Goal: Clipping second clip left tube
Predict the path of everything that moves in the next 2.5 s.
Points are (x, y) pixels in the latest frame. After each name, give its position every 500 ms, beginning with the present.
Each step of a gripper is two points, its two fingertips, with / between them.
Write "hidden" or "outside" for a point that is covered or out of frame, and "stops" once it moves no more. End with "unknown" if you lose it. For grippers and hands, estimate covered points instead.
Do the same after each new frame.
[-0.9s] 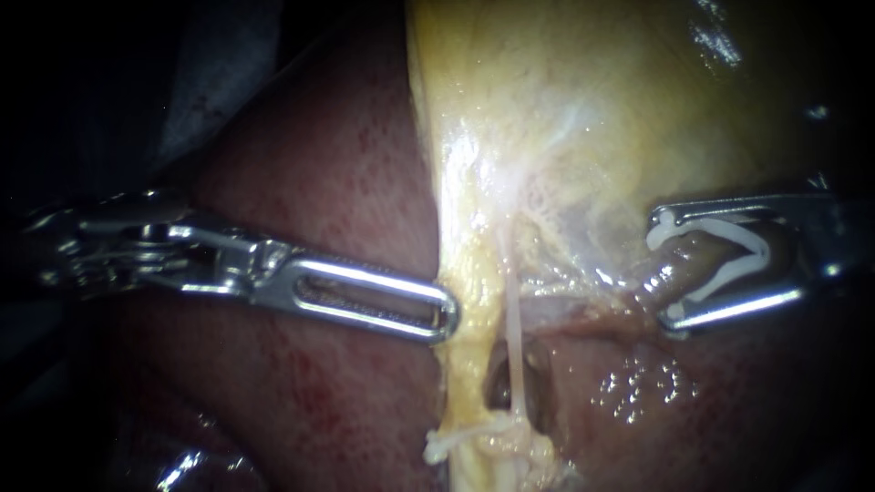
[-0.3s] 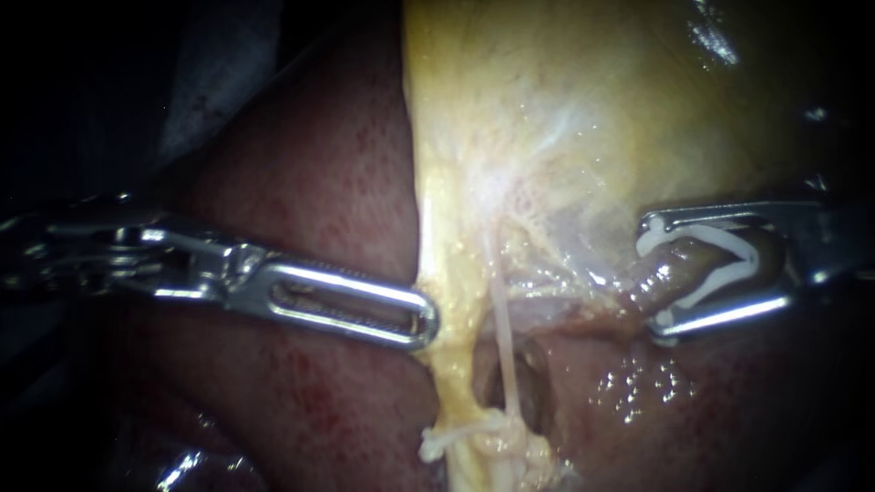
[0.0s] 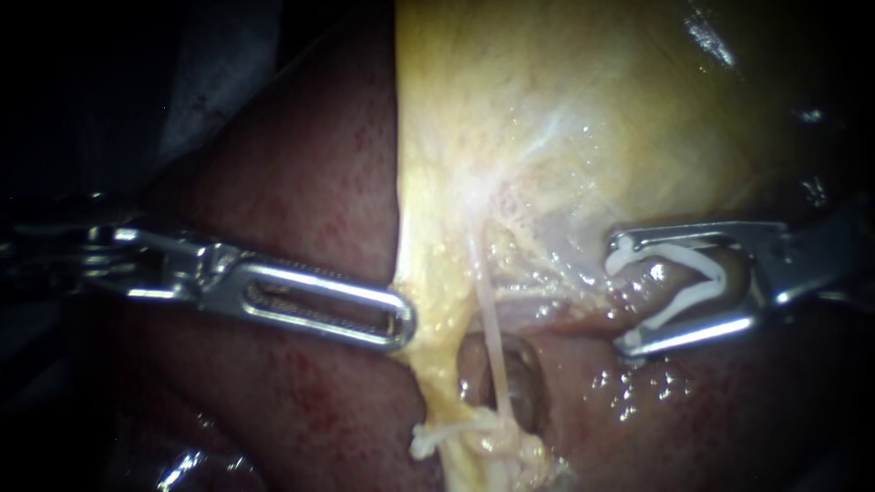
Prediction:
white surgical clip: (670, 290) (569, 347) (513, 388) (468, 412) (442, 421) (434, 424)
right gripper: (611, 238)/(619, 353) (513, 305)/(521, 410) (468, 344)/(472, 444) (424, 375)/(429, 464) (399, 390)/(399, 462) (392, 408)/(389, 448)

